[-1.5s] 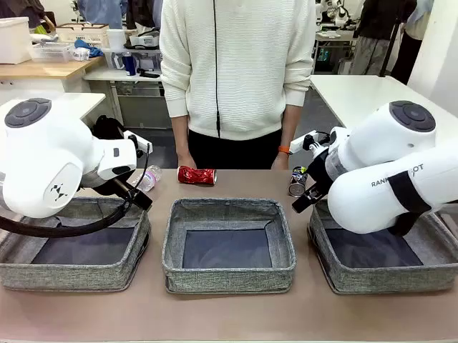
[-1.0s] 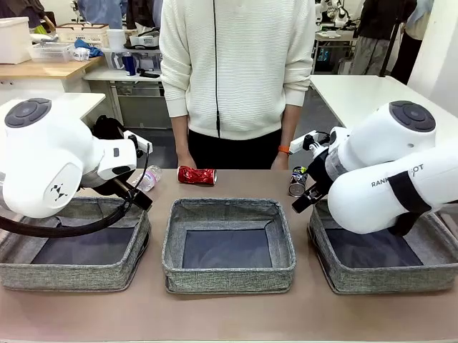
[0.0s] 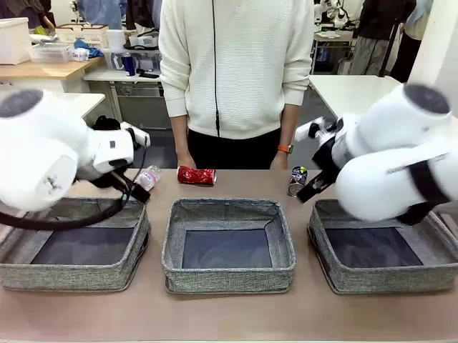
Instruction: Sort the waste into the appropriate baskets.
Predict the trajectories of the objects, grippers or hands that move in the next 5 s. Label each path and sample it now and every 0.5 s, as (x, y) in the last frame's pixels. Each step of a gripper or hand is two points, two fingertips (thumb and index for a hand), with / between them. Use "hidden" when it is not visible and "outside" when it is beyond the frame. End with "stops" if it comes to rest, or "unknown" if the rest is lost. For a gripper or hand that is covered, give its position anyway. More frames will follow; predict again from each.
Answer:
hand on the left: (195, 174)/(189, 182) (196, 174)/(189, 182) (196, 174)/(189, 182) (196, 174)/(190, 182) (198, 174)/(191, 182) (199, 170)/(193, 178) (213, 146)/(213, 155) (216, 136)/(201, 154) stops
robot's left gripper: (146, 205)/(122, 189) (112, 140)/(82, 120) (138, 192)/(118, 176) (67, 180)/(73, 188) outside outside outside outside outside outside (114, 137)/(108, 129)
robot's right gripper: (323, 185)/(299, 201) (358, 150)/(331, 172) (354, 174)/(327, 185) (357, 180)/(350, 156) (440, 169)/(449, 128) (453, 177)/outside stops

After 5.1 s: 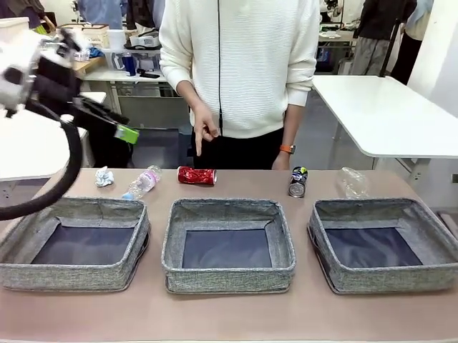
robot's left gripper: (131, 137)/(124, 124) (167, 161)/(160, 136) (168, 155)/(161, 130) (173, 142)/(167, 121) (184, 150)/(183, 131) (180, 167)/(180, 151) (188, 180)/(189, 167) (193, 186)/(194, 173) (194, 185)/(195, 180) stops

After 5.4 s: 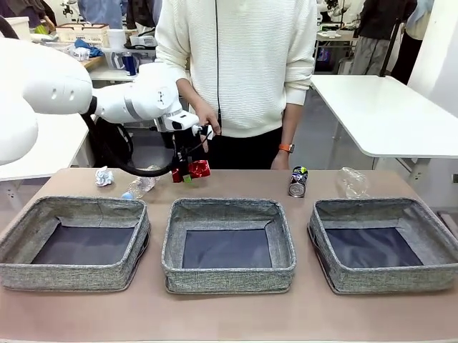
crushed red can: (190, 171) (160, 149) (145, 151) (151, 152) (181, 129) (212, 106) (222, 67) (222, 56) stops
hand on the left: (219, 133)/(207, 152) (197, 169)/(190, 177) (174, 171)/(168, 179) (179, 171)/(172, 179) (177, 171)/(171, 179) (176, 171)/(170, 179) (180, 171)/(174, 179) (190, 172)/(183, 180) (193, 173)/(186, 180) stops
hand on the right: (270, 173)/(276, 182) (266, 173)/(272, 182) (256, 171)/(263, 180) (253, 172)/(260, 181) (250, 172)/(257, 181) (252, 172)/(258, 181) (258, 172)/(264, 181) (265, 173)/(271, 181) (267, 173)/(273, 182) (268, 174)/(274, 182) (267, 169)/(273, 177)
robot's left gripper: (188, 182)/(187, 179) (164, 163)/(161, 161) (148, 166)/(145, 164) (153, 167)/(150, 165) (191, 143)/(180, 143) (234, 131)/(217, 135) (247, 84)/(229, 88) (238, 76)/(220, 78) (242, 74)/(224, 77) stops

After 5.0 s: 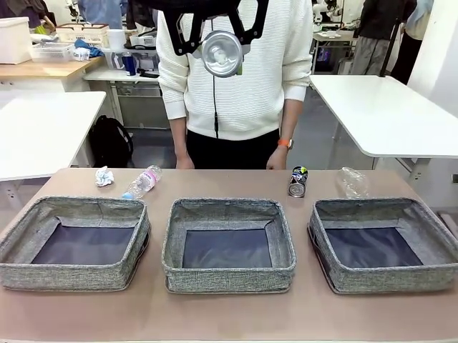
crushed red can: (222, 54) (222, 54) (222, 54) (244, 75) (286, 157) (354, 201) (381, 217) (381, 213) (369, 230) (360, 243) (360, 243)
hand on the right: (267, 169)/(273, 177) (302, 134)/(323, 148) (311, 146)/(340, 164) (315, 151)/(346, 171) (316, 152)/(346, 171) (316, 153)/(346, 174) (316, 156)/(346, 177) (316, 156)/(344, 177) (302, 153)/(322, 165) (290, 151)/(301, 157) (278, 161)/(287, 168)
robot's left gripper: (242, 74)/(224, 77) (242, 74)/(224, 77) (242, 74)/(224, 77) (248, 75)/(230, 79) (304, 166)/(288, 168) (372, 207)/(358, 209) (398, 222)/(383, 222) (411, 214)/(364, 213) (411, 210)/(366, 210) (406, 202)/(356, 201) (316, 140)/(267, 150)
robot's right gripper: (452, 178)/outside (452, 178)/outside (452, 178)/outside (453, 178)/outside outside outside outside outside outside outside outside

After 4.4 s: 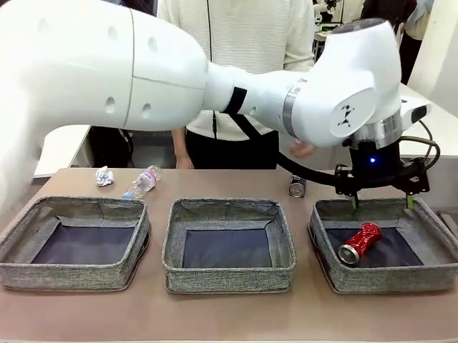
hand on the left: (193, 173)/(187, 181) (187, 173)/(181, 181) (182, 173)/(175, 181) (180, 172)/(173, 180) (191, 172)/(184, 180) (197, 172)/(190, 180) (183, 163)/(170, 171) (159, 146)/(137, 156) (144, 143)/(118, 154) (142, 145)/(117, 158) (143, 146)/(119, 159)
hand on the right: (292, 149)/(303, 155) (280, 159)/(290, 166) (268, 168)/(276, 176) (262, 173)/(268, 181) (265, 173)/(271, 182) (270, 174)/(275, 183) stops
robot's left gripper: (410, 205)/(361, 204) (341, 149)/(291, 156) (197, 137)/(159, 156) (34, 155)/(34, 191) outside outside outside outside outside outside (24, 110)/(6, 136)
robot's right gripper: outside outside (446, 198)/(439, 159) outside outside outside stops

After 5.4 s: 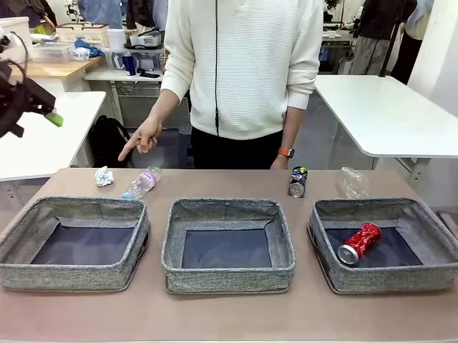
crumpled white paper: (104, 177) (104, 177) (104, 177) (104, 177) (104, 177) (104, 177) (104, 177) (104, 177) (94, 173) (47, 153) (24, 152)
hand on the left: (144, 146)/(119, 160) (144, 146)/(120, 160) (145, 146)/(121, 160) (145, 147)/(122, 161) (145, 147)/(123, 162) (145, 147)/(124, 162) (145, 148)/(123, 163) (143, 147)/(121, 163) (143, 149)/(122, 163) (147, 157)/(136, 165) (157, 166)/(151, 172)
hand on the right: (270, 175)/(276, 184) (270, 175)/(276, 184) (269, 175)/(275, 184) (269, 175)/(275, 184) (269, 175)/(274, 184) (268, 175)/(274, 184) (268, 175)/(273, 183) (267, 174)/(272, 183) (264, 174)/(270, 183) (256, 174)/(262, 182) (250, 173)/(257, 182)
robot's left gripper: (60, 123)/(25, 132) (54, 117)/(22, 130) (87, 139)/(57, 146) (105, 165)/(79, 168) (113, 173)/(88, 174) (117, 174)/(94, 174) (113, 179)/(98, 179) (106, 178)/(102, 178) (104, 176)/(101, 176) (62, 146)/(58, 147) (23, 160)/(19, 160)

